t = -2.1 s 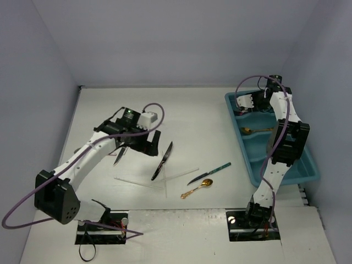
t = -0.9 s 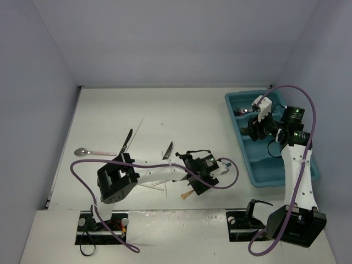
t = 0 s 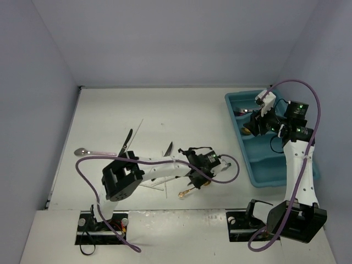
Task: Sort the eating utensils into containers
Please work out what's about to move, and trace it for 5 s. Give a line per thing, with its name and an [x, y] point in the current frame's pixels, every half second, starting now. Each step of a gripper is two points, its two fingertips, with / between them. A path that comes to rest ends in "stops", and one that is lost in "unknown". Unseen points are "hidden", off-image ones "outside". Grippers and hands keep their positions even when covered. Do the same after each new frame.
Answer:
gold spoon: [196, 188] [158, 123] [158, 118] [161, 118] [168, 114] [211, 100] [251, 91] hidden hidden [261, 127] [261, 128]
robot's left gripper: [198, 184]/[199, 185] [156, 115]/[157, 115] [160, 115]/[161, 115] [164, 117]/[165, 116] [159, 116]/[167, 114] [147, 118]/[163, 116] [135, 130]/[153, 130] [116, 131]/[135, 129] [103, 141]/[121, 135] stops
robot's right gripper: [244, 124]/[250, 118] [219, 100]/[224, 96] [161, 120]/[165, 117] [159, 122]/[162, 121] [161, 124]/[162, 123] [199, 99]/[199, 99] [261, 109]/[261, 108] [270, 127]/[270, 125] [268, 129]/[267, 128] [265, 126]/[265, 124] [265, 127]/[263, 121]

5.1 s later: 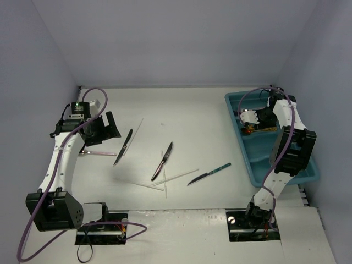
pink-handled spoon: [94, 153] [94, 153] [94, 153] [94, 153] [94, 153] [95, 151] [95, 145] [116, 127] [142, 119] [167, 125] [172, 123]
robot's left gripper: [102, 142]/[120, 135] [83, 151]/[100, 140] [90, 134]/[103, 144] [98, 146]/[98, 158] [96, 148]/[95, 158] [95, 149]/[95, 154] [97, 151]/[97, 152] [109, 121]/[110, 123] [143, 116]/[145, 117] [170, 124]/[171, 124] [172, 121]/[174, 121]
robot's right gripper: [265, 127]/[263, 120] [250, 114]/[248, 106] [241, 109]/[242, 100] [236, 113]/[237, 104] [233, 114]/[235, 105] [230, 114]/[232, 104] [228, 114]/[231, 105] [223, 112]/[226, 104] [211, 114]/[214, 109] [183, 105]/[188, 101] [179, 101]/[183, 102]

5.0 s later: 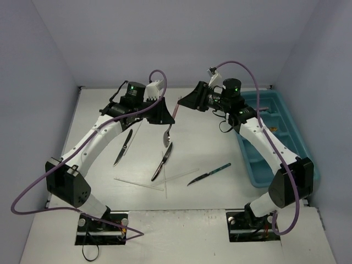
pink-handled spoon: [172, 123] [173, 118] [176, 117] [190, 113] [228, 105] [278, 111] [267, 116] [264, 121] [261, 127] [259, 131] [259, 131]
robot's left gripper: [172, 121]/[174, 121] [173, 115]/[175, 116] [176, 115]/[178, 115] [175, 115]/[184, 116] [156, 105]/[170, 107] [139, 110]/[156, 111] [136, 117]/[153, 116] [135, 119]/[153, 119] [140, 122]/[156, 125] [154, 151]/[166, 157] [145, 158]/[157, 162]
robot's right gripper: [179, 101]/[183, 102] [179, 105]/[184, 108] [177, 107]/[180, 109] [177, 108]/[179, 109] [224, 97]/[225, 98] [285, 104]/[286, 106] [270, 111]/[270, 113] [265, 116]/[267, 120] [257, 101]/[263, 110] [247, 97]/[256, 98] [247, 104]/[257, 104]

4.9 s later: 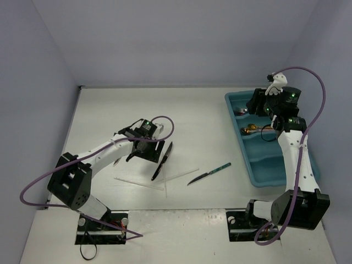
dark metal knife: [163, 161] [163, 161] [163, 161] [160, 161] [158, 154] [155, 132] [155, 107] [160, 109] [161, 112] stops
robot's left gripper: [144, 157]/[157, 161] [151, 164]/[161, 168] [154, 167]/[162, 170] [155, 165]/[160, 167] [155, 164]/[158, 165] [152, 134]/[154, 135] [158, 114]/[160, 113] [162, 116]/[164, 116] [161, 119]/[164, 119] stops
robot's right gripper: [247, 104]/[257, 104] [247, 105]/[257, 104] [247, 105]/[256, 105] [247, 105]/[256, 105] [245, 105]/[252, 105] [225, 100]/[231, 99] [169, 110]/[176, 107] [164, 106]/[169, 105] [162, 104]/[167, 103] [162, 105]/[166, 104] [161, 108]/[165, 108]

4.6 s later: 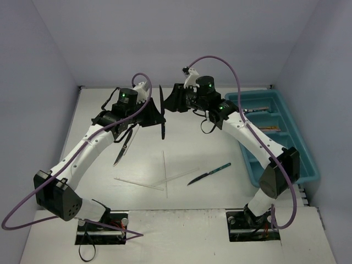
dark metal knife: [162, 112] [164, 113] [179, 107] [233, 96] hidden hidden hidden [267, 152] stops
robot's left gripper: [162, 120]/[165, 120] [164, 120]/[166, 119] [158, 120]/[174, 119] [134, 116]/[149, 117] [138, 129]/[152, 131] [140, 133]/[155, 135] [146, 142]/[161, 146] [144, 139]/[160, 142] [140, 131]/[155, 131] stops
robot's right gripper: [161, 105]/[166, 104] [161, 109]/[165, 109] [165, 110]/[166, 110] [225, 96]/[226, 95] [262, 119]/[262, 117] [272, 147]/[272, 146] [274, 150]/[272, 146] [254, 126]/[252, 121] [205, 165]/[201, 161] [211, 170]/[205, 164] [213, 173]/[208, 166]

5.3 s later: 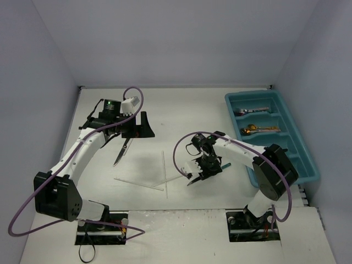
green-handled knife: [209, 174] [209, 174] [198, 167] [181, 155] hidden hidden [266, 144] [266, 148] stops
robot's left gripper: [140, 135]/[155, 135] [140, 135]/[154, 135] [139, 136]/[154, 135] [139, 135]/[153, 134] [138, 133]/[152, 132] [138, 135]/[152, 133] [134, 135]/[150, 133] [117, 141]/[136, 141] [115, 142]/[127, 144] [124, 138]/[131, 140] [123, 136]/[129, 137]
robot's right gripper: [214, 174]/[209, 166] [214, 176]/[210, 168] [213, 173]/[213, 171] [182, 153]/[181, 150] [227, 139]/[226, 136] [273, 141]/[272, 138] [274, 144]/[273, 142] [271, 145]/[268, 138] [233, 122]/[233, 115] [225, 128]/[226, 121] [225, 131]/[226, 124]

